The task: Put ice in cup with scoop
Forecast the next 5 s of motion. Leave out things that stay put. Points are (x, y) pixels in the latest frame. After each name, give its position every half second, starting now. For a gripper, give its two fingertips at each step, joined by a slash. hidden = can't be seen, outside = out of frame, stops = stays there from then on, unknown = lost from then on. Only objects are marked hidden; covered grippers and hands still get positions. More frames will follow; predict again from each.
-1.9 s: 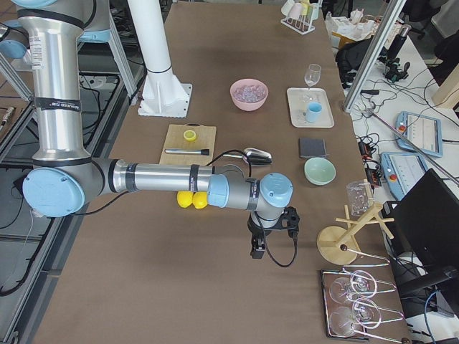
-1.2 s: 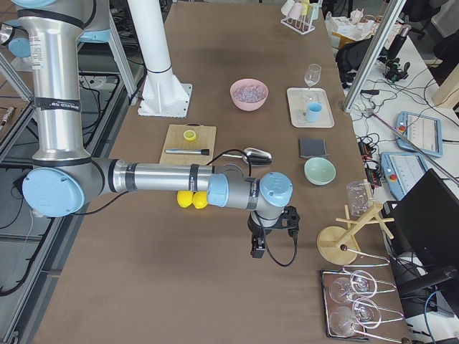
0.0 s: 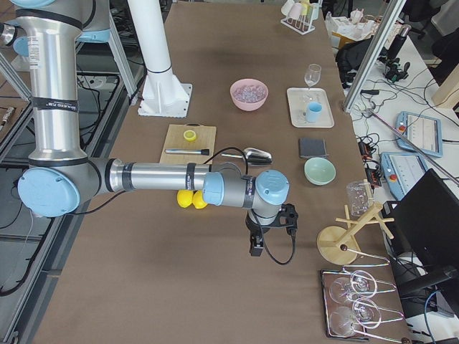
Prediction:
metal ice scoop: (253, 156) (253, 156) (253, 156) (253, 156) (253, 156) (253, 156) (254, 156) (254, 155) (255, 154) (261, 144) (267, 130)
left gripper: (255, 256)/(255, 248) (253, 224)/(253, 216) (250, 192)/(251, 185) (248, 163)/(248, 155) (240, 161)/(241, 154) (234, 163)/(235, 156) (231, 166)/(233, 158) (231, 162)/(233, 156) (232, 159)/(232, 155) (237, 151)/(238, 148) (244, 142)/(244, 139)
right gripper: outside outside outside (246, 41)/(257, 39) (243, 50)/(255, 50) (240, 63)/(254, 62) (239, 73)/(255, 73) (241, 77)/(258, 76) (243, 80)/(261, 80) (242, 82)/(260, 82) (241, 83)/(259, 83)

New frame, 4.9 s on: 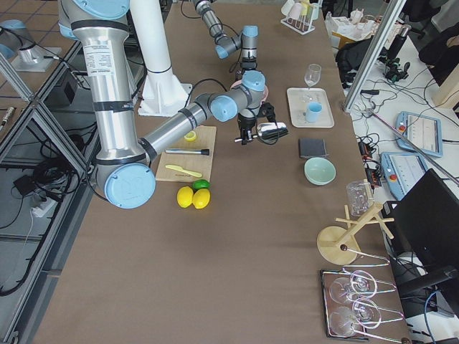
metal ice scoop: (268, 133) (264, 119) (260, 105) (256, 92) (250, 89) (246, 92) (247, 93) (249, 93) (251, 93) stops
left gripper: (244, 144)/(244, 140) (248, 131)/(247, 128) (252, 119)/(249, 116) (255, 106)/(252, 105) (252, 95)/(249, 95) (247, 96)/(243, 95) (247, 97)/(243, 96) (248, 100)/(245, 98) (250, 101)/(246, 100) stops

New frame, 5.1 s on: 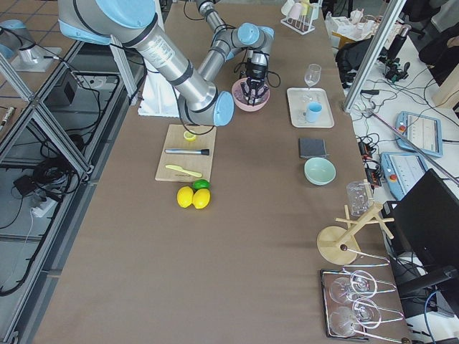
metal ice scoop: (253, 92) (254, 91) (254, 91) (254, 90) (254, 89) (254, 88) (255, 87) (256, 86) (257, 85) (263, 87) (276, 91)
left gripper: (252, 104)/(249, 102) (252, 104)/(249, 102) (252, 104)/(249, 102) (251, 104)/(247, 102) (248, 104)/(245, 102) (246, 105)/(242, 102) (245, 105)/(241, 102) (245, 104)/(242, 101) (246, 103)/(242, 101) (252, 106)/(248, 104) (263, 111)/(259, 109)
right gripper: (243, 82)/(261, 83) (243, 82)/(261, 83) (244, 82)/(262, 83) (244, 82)/(262, 83) (245, 82)/(263, 84) (246, 82)/(264, 84) (247, 82)/(265, 84) (248, 82)/(266, 84) (249, 82)/(267, 84) (249, 82)/(267, 83) (253, 77)/(270, 78)

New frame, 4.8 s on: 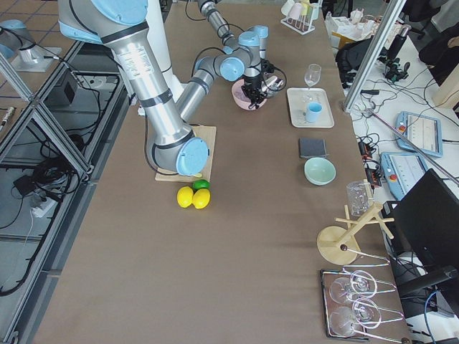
metal ice scoop: (268, 88) (288, 96) (305, 102) (304, 102) (303, 101) (302, 101) (300, 100) (297, 100) (297, 106) (297, 115) (298, 123)
left gripper: (256, 109)/(252, 107) (272, 114)/(269, 111) (285, 118)/(283, 115) (285, 112)/(282, 109) (284, 107)/(282, 103) (283, 102)/(281, 99) (280, 101)/(279, 97) (278, 100)/(277, 96) (277, 107)/(276, 103) (276, 117)/(276, 113) (275, 126)/(275, 122)
right gripper: (250, 82)/(268, 83) (257, 70)/(274, 71) (263, 58)/(281, 58) (266, 44)/(282, 44) (268, 30)/(283, 29) (270, 19)/(283, 18) outside outside outside outside outside

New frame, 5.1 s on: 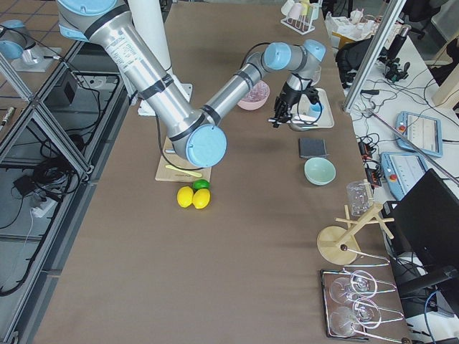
metal ice scoop: (298, 124) (280, 134) (263, 145) (260, 154) (260, 158) stops
left gripper: (275, 127)/(275, 123) (257, 138)/(257, 134) (238, 149)/(239, 145) (236, 158)/(237, 153) (242, 162)/(243, 156) (253, 162)/(254, 156) (265, 163)/(265, 156) (269, 186)/(270, 179) (270, 224)/(270, 217) (270, 244)/(270, 236) (270, 245)/(270, 237)

